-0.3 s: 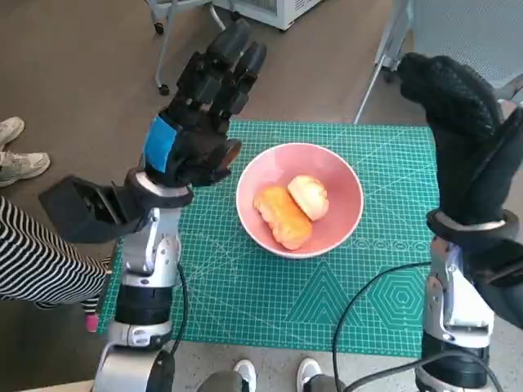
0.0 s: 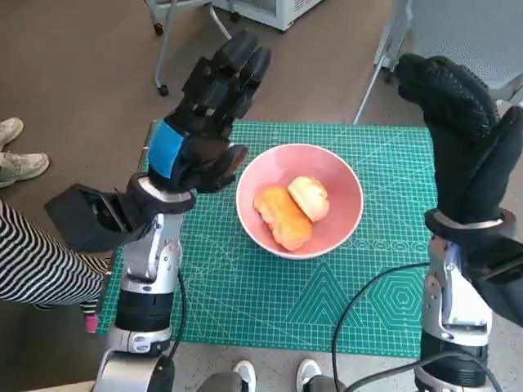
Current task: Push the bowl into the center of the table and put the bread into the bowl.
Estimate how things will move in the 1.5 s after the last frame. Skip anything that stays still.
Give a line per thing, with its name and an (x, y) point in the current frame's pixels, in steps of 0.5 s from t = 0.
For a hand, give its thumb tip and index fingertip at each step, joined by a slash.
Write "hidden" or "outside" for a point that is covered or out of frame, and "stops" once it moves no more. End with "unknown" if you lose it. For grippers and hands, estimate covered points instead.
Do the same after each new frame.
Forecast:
left robot hand: (244, 149)/(248, 35) (253, 154)/(266, 38) (255, 150)/(266, 34) (256, 149)/(263, 35)

